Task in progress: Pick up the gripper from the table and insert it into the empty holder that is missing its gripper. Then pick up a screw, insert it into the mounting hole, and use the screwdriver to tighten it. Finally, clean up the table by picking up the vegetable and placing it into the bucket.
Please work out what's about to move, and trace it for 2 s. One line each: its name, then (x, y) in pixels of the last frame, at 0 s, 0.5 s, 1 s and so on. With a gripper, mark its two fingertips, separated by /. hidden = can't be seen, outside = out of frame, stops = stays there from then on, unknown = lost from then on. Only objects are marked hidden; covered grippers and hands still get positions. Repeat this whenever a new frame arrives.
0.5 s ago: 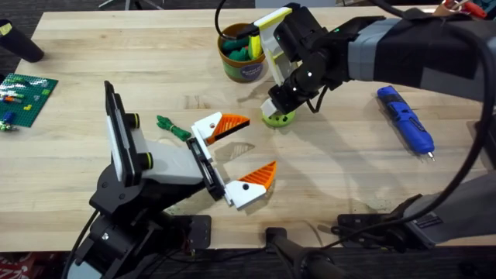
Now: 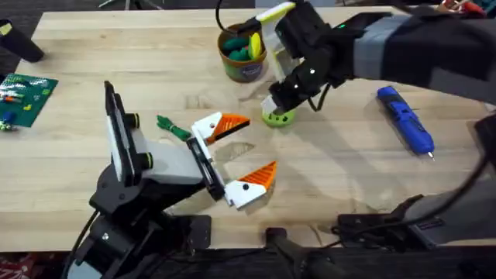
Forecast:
right gripper: (267, 112)/(263, 104) (301, 110)/(297, 98) (284, 129)/(282, 118) (282, 128)/(280, 117) (280, 127)/(278, 117)

